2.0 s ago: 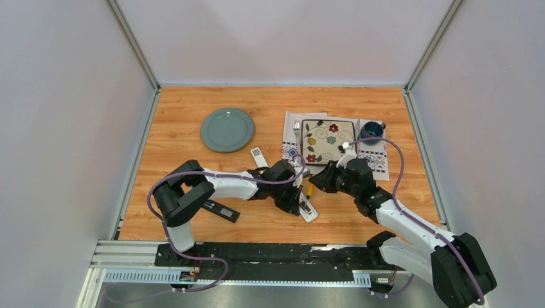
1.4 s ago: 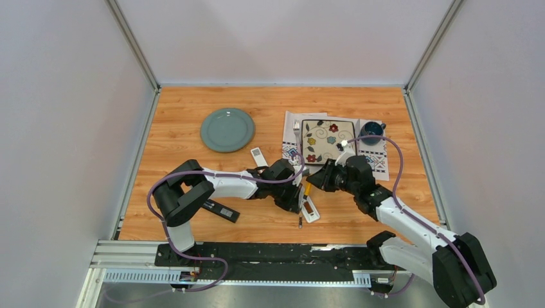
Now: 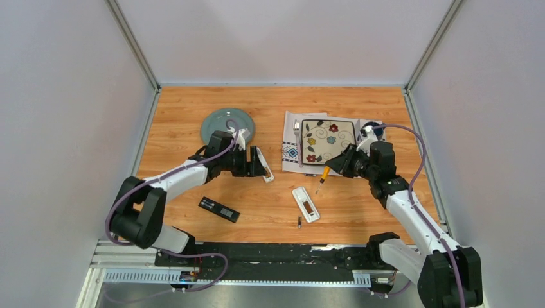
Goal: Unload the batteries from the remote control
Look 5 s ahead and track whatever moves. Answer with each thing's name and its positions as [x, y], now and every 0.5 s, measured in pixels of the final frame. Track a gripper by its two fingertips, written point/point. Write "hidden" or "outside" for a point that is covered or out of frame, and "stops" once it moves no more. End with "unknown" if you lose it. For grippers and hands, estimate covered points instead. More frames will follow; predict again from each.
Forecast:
screwdriver with orange handle: [324, 177] [329, 174] [329, 174] [329, 173] [329, 172] [330, 172] [331, 174] [331, 174] [332, 174] [334, 174] [336, 173]
slim white remote control: [263, 164] [266, 165] [262, 164] [262, 164] [262, 164] [262, 164] [262, 165] [267, 177] [270, 200] [280, 206] [293, 203]
robot's left gripper: [253, 173]/[266, 173] [267, 175]/[280, 174] [282, 161]/[293, 162] [262, 148]/[275, 159] [258, 150]/[268, 163] [255, 160]/[264, 171] [253, 166]/[258, 172] [261, 176]/[265, 184] [262, 199]/[265, 208] [273, 206]/[276, 214] [287, 203]/[289, 211]
robot's right gripper: [327, 162]/[329, 163] [332, 160]/[334, 160] [332, 160]/[333, 160] [332, 159]/[333, 160] [332, 158]/[333, 159] [332, 159]/[334, 159] [334, 158]/[336, 159] [335, 159]/[337, 160] stops

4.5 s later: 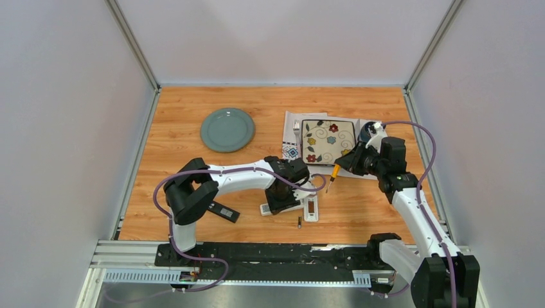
screwdriver with orange handle: [334, 174] [336, 173] [334, 174] [329, 176] [323, 179] [324, 185] [326, 190] [320, 186] [316, 184] [306, 181] [303, 177]
slim white remote control: [280, 206] [293, 203] [279, 205] [281, 205] stops
robot's left gripper: [273, 205]/[275, 214] [287, 203]/[289, 211] [270, 203]/[272, 212] [262, 196]/[269, 209] [258, 195]/[268, 208] [254, 196]/[265, 208] [258, 193]/[269, 206] [263, 197]/[271, 210] [264, 205]/[270, 215] stops
robot's right gripper: [337, 160]/[339, 161] [339, 160]/[341, 161] [338, 160]/[339, 160] [336, 160]/[337, 161] [326, 164]/[327, 164] [329, 174]/[331, 174] [327, 177]/[329, 177] [321, 173]/[323, 173] [317, 170]/[319, 171] [308, 168]/[310, 168] [305, 163]/[307, 163]

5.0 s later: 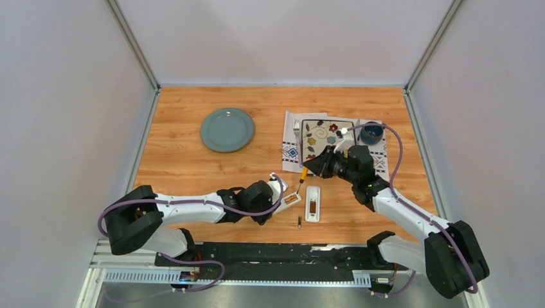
orange battery: [291, 201] [291, 201] [291, 201] [291, 201] [291, 201] [292, 200] [294, 199] [293, 212] [295, 220] stops
robot's right gripper: [305, 163]/[306, 163] [304, 162]/[306, 162] [304, 165]/[306, 165] [304, 168]/[306, 168] [301, 167]/[303, 167] [299, 167]/[301, 167] [298, 165]/[299, 165] [291, 170]/[292, 170] [297, 169]/[299, 169] [311, 160]/[312, 160] [313, 161]/[315, 161]

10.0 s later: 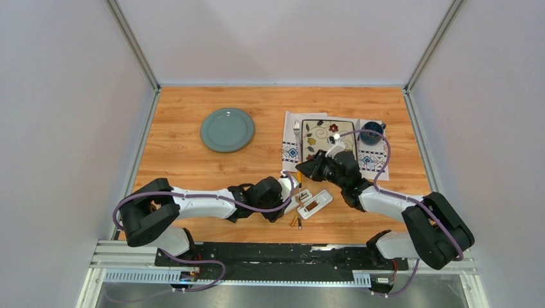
screwdriver with orange handle: [300, 178] [302, 178] [305, 178] [311, 177] [317, 182] [320, 183] [321, 184] [320, 184] stops
slim white remote control: [295, 203] [292, 203] [288, 203] [279, 188] [268, 162] stops
orange battery: [302, 197] [298, 205] [294, 213] stops
robot's left gripper: [276, 208]/[282, 215] [277, 208]/[283, 215] [272, 208]/[278, 215] [258, 194]/[266, 200] [253, 171]/[261, 174] [257, 165]/[266, 167] [254, 164]/[271, 167] [240, 161]/[257, 163] [211, 196]/[229, 194] [200, 216]/[218, 209] [205, 213]/[222, 205]
robot's right gripper: [298, 165]/[299, 165] [297, 164]/[298, 164] [301, 164]/[303, 165] [312, 158]/[314, 158] [317, 165]/[319, 165] [320, 168]/[322, 168] [321, 168]/[322, 168] [320, 169]/[322, 169] [317, 170]/[319, 171] stops

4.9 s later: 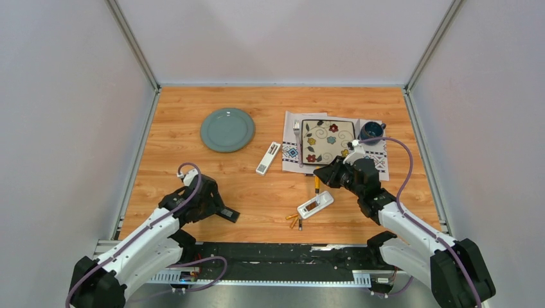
black remote control: [219, 209] [221, 210] [221, 210] [221, 210] [221, 210] [221, 210] [234, 198] [237, 185] stops
robot's left gripper: [205, 213]/[221, 205] [210, 206]/[226, 200] [216, 200]/[232, 197] [209, 204]/[225, 203] [209, 210]/[225, 210] [213, 213]/[225, 214] [224, 205]/[233, 207] [257, 190]/[264, 194] [257, 186]/[269, 195] [231, 180]/[247, 188] [227, 188]/[244, 193]

